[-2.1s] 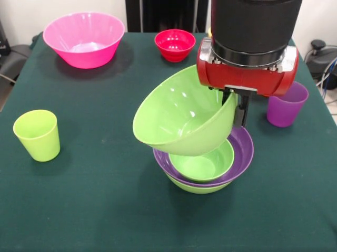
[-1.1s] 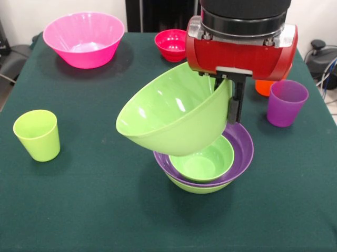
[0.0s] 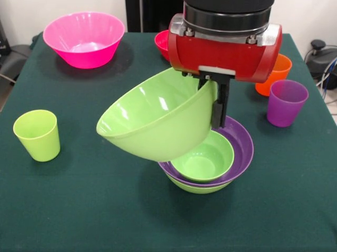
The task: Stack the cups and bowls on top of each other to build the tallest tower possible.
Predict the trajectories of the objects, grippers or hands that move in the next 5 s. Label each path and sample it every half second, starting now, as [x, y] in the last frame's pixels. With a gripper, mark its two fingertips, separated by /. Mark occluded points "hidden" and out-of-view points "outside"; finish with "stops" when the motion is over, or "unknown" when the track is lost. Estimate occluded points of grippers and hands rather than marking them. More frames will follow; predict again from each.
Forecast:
large green bowl: [160, 115] [156, 128] [161, 129] [172, 124] [190, 117] [196, 115] [189, 117] [182, 118] [182, 118] [191, 124] [193, 132]
gripper: [213, 127]/[213, 127] [210, 138]/[210, 138] [212, 140]/[212, 140] [225, 136]/[225, 136] [243, 129]/[243, 129] [247, 127]/[247, 127] [233, 130]/[233, 130] [225, 132]/[225, 132] [226, 131]/[226, 131] [238, 138]/[238, 138] [236, 149]/[236, 149]

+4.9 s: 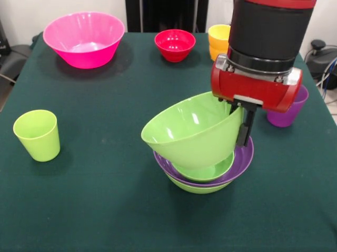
large green bowl: [194, 131] [187, 141] [184, 141] [191, 141] [200, 141] stops
small green bowl: [201, 155] [193, 157] [191, 156] [196, 158] [201, 158] stops
gripper: [239, 143]/[239, 143] [230, 155]/[230, 155] [226, 156]/[226, 156] [232, 159]/[210, 151] [242, 159]/[217, 150] [267, 155]/[240, 146] [274, 149]/[245, 141] [267, 142]/[237, 133] [263, 121]/[233, 112] [281, 87]/[249, 77] [328, 61]/[291, 52]

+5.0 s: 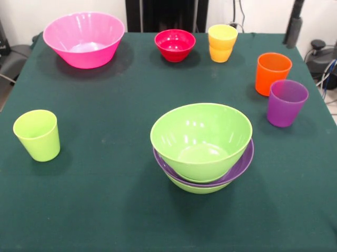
gripper: outside/[300, 48] outside/[323, 41] outside/[327, 40] outside/[325, 41] outside/[321, 42] outside/[310, 43] outside/[308, 43] outside/[304, 44] [334, 58]/[297, 49] [297, 66]/[263, 55] [241, 59]/[213, 48]

